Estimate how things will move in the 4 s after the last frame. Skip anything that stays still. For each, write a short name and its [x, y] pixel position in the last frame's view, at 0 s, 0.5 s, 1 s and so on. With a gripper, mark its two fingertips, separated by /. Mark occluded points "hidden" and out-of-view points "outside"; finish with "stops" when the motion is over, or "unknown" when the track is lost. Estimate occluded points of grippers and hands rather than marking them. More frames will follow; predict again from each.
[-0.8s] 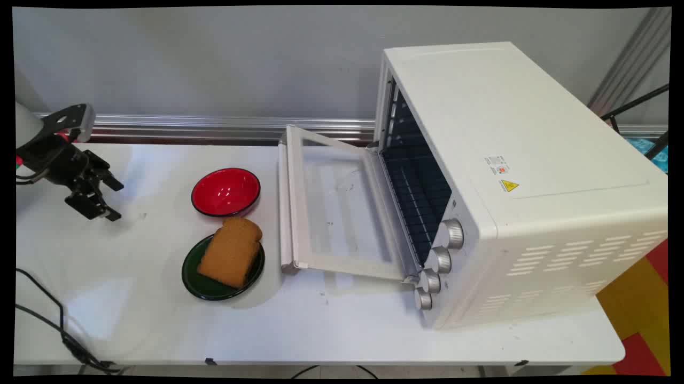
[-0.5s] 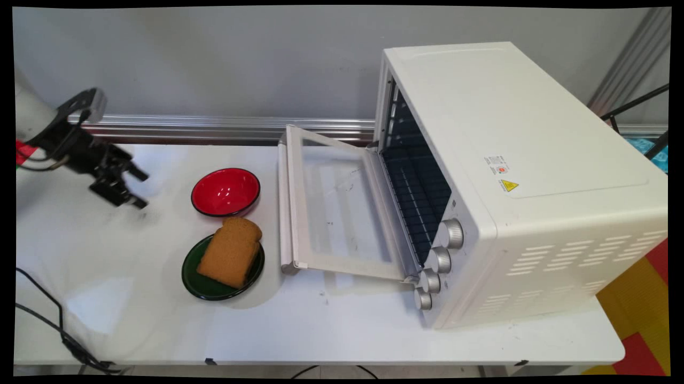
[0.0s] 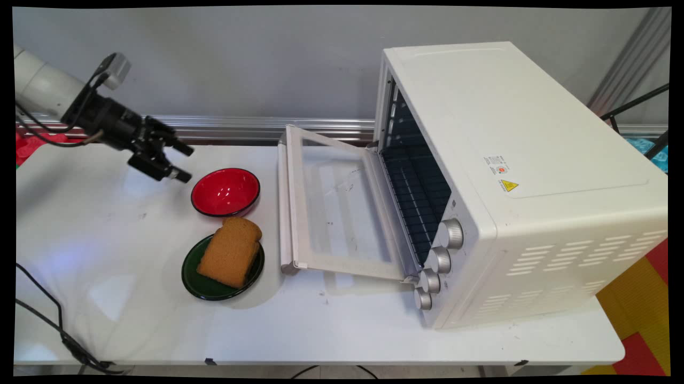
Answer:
white oven door with glass window: [337, 204] [337, 204] [337, 204] [337, 204] [337, 203] [338, 200] [344, 192] [362, 178] [376, 169]
black robot gripper: [189, 179]/[191, 153] [214, 180]/[219, 162] [234, 187]/[237, 177] [253, 195]/[255, 191] [274, 205]/[276, 201] [288, 202]/[289, 197] [302, 188]/[304, 184] [318, 162]/[321, 157] [328, 147]/[330, 142]

